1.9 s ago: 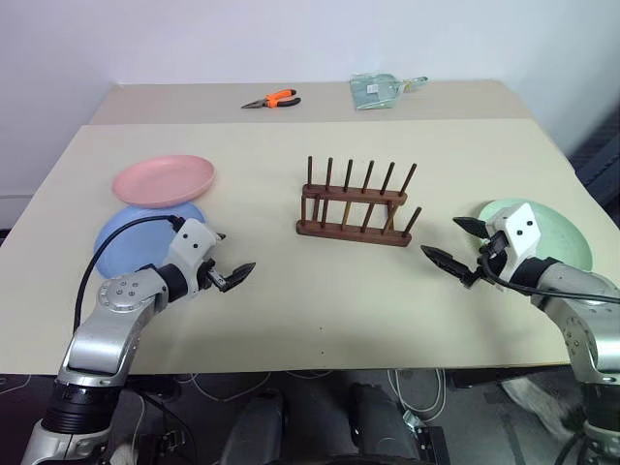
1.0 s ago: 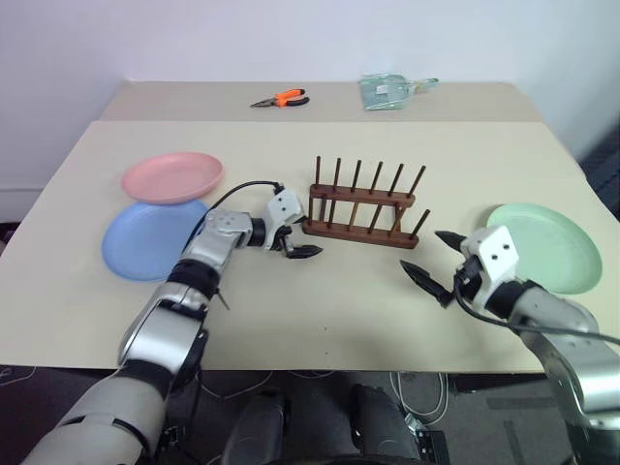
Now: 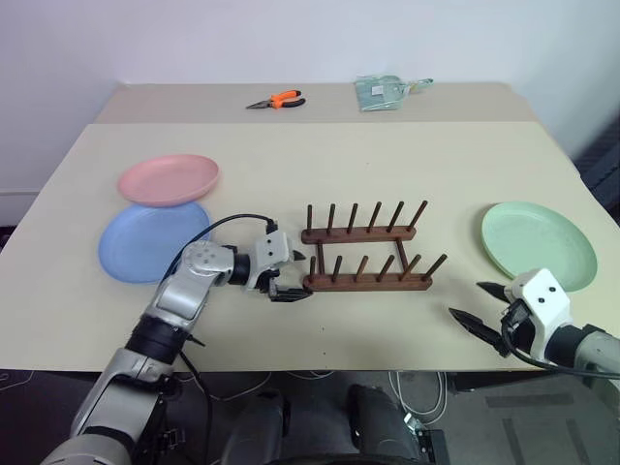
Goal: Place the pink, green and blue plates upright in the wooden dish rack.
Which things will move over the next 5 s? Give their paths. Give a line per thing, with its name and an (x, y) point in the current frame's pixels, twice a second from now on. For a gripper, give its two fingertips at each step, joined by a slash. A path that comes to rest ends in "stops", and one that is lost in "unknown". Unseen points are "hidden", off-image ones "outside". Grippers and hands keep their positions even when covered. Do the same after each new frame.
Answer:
wooden dish rack: (369, 252) (369, 252) (364, 210) stops
pink plate: (168, 180) (168, 180) (168, 180) (168, 180) (168, 180) (267, 121) (344, 112) (402, 104) (434, 119) (427, 161) (424, 176)
left gripper: (306, 258)/(313, 294) (323, 300)/(325, 307) (313, 244)/(318, 249) (143, 183)/(168, 179) (146, 188)/(156, 192) (226, 147)/(231, 146) (290, 136)/(295, 134) (293, 169)/(306, 179) (311, 221)/(327, 244) (333, 241)/(346, 269) (335, 238)/(348, 265)
right gripper: (449, 308)/(476, 283) (419, 303)/(423, 299) (409, 249)/(414, 245) (364, 255)/(386, 223) (350, 257)/(375, 218) (354, 213)/(383, 161) (349, 173)/(359, 164) (391, 144)/(399, 145) (426, 141)/(434, 141) (447, 138)/(469, 135) (470, 212)/(502, 203)

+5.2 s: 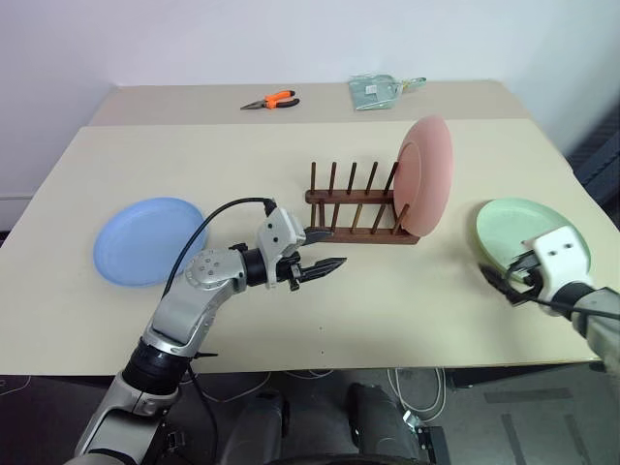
green plate: (539, 246) (557, 199) (549, 51) (377, 110) (377, 169) (372, 175) stops
blue plate: (153, 240) (153, 240) (153, 240) (153, 240) (153, 240) (153, 240) (153, 240) (233, 155) (262, 128) (289, 112) (324, 130)
left gripper: (334, 232)/(347, 259) (326, 225)/(341, 250) (285, 202)/(303, 224) (265, 198)/(284, 218) (270, 198)/(290, 217) (79, 205)/(112, 205) (112, 259)/(117, 253) (175, 149)/(181, 145) (129, 112)/(153, 97) (138, 142)/(172, 135) (230, 217)/(260, 236)
right gripper: (479, 265)/(513, 254) (519, 205)/(525, 205) (539, 20)/(546, 16) (375, 86)/(382, 87) (374, 119)/(381, 120) (325, 130)/(370, 71) (281, 198)/(309, 139) (269, 251)/(275, 193) (264, 206)/(266, 178) (281, 154)/(284, 149) (311, 127)/(318, 128)

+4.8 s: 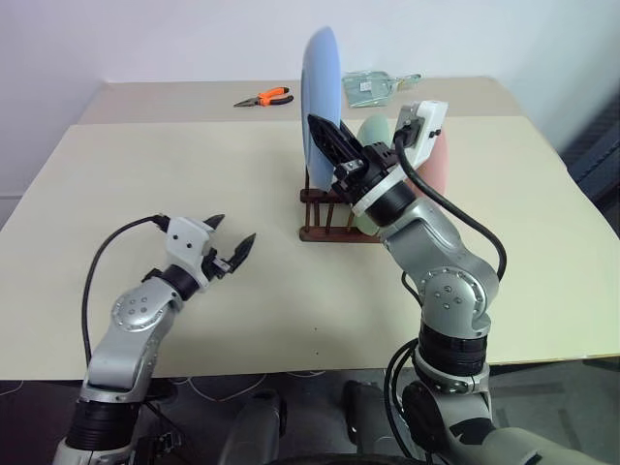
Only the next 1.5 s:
blue plate: (322, 109) (327, 161) (326, 168) (325, 174)
left gripper: (225, 215)/(256, 233) (237, 221)/(267, 240) (228, 228)/(257, 247) (218, 234)/(247, 253)
right gripper: (309, 115)/(316, 116) (314, 145)/(321, 146) (390, 197)/(412, 187) (466, 249)/(503, 228)

